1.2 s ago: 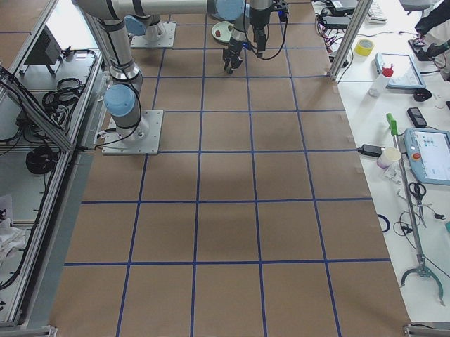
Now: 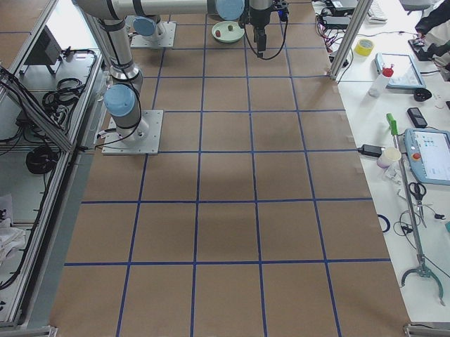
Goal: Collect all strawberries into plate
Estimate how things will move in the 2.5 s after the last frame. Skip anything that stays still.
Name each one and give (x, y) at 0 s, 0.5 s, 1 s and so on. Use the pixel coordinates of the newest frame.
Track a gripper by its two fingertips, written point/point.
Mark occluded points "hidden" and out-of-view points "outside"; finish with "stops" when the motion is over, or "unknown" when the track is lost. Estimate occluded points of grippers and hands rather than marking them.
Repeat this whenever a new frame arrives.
robot's left gripper: (240, 27)/(243, 31) (231, 25)/(232, 28) (229, 22)/(233, 30) (242, 10)/(247, 18) outside/(248, 6) outside

